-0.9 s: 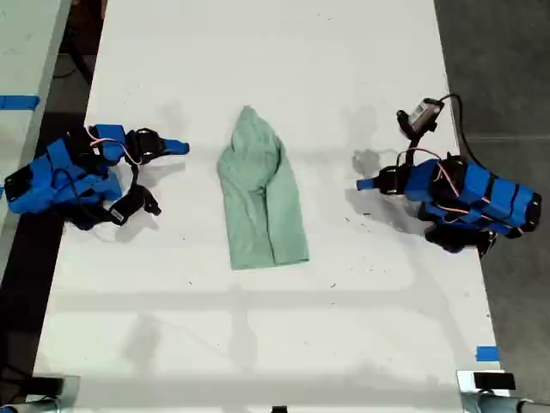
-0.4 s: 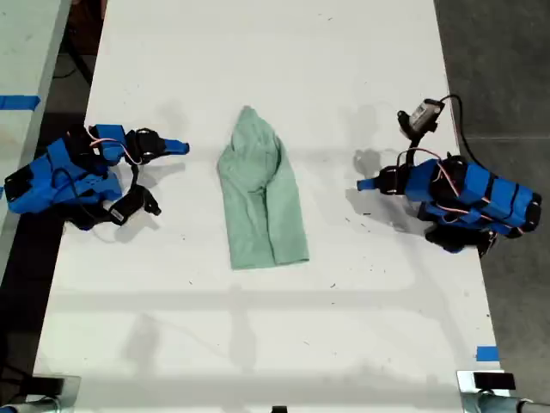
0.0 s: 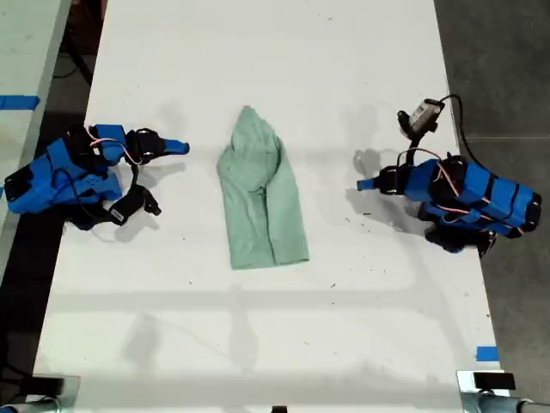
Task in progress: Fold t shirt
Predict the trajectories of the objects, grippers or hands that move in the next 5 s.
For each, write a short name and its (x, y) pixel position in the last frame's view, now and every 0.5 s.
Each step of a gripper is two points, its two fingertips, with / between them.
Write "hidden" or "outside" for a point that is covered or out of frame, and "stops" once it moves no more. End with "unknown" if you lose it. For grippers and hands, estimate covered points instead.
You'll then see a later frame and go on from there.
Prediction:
green t-shirt: (261, 196) (261, 196) (261, 196) (261, 196) (258, 191) (255, 185) (253, 176) (252, 163) stops
robot's left gripper: (189, 149)/(189, 149) (216, 182)/(216, 182) (241, 264)/(256, 267) (246, 264)/(248, 264) (246, 264)/(248, 264) (241, 262)/(242, 263) (230, 164)/(232, 164) (197, 63)/(213, 58) (167, 106)/(167, 106) (192, 186)/(194, 186) (192, 191)/(193, 192)
robot's right gripper: (364, 187)/(363, 187) (341, 199)/(340, 199) (305, 242)/(292, 250) (304, 246)/(290, 255) (308, 245)/(301, 250) (291, 254)/(290, 256) (283, 167)/(282, 167) (332, 88)/(311, 91) (371, 152)/(370, 153) (373, 222)/(369, 224) (372, 225)/(369, 229)

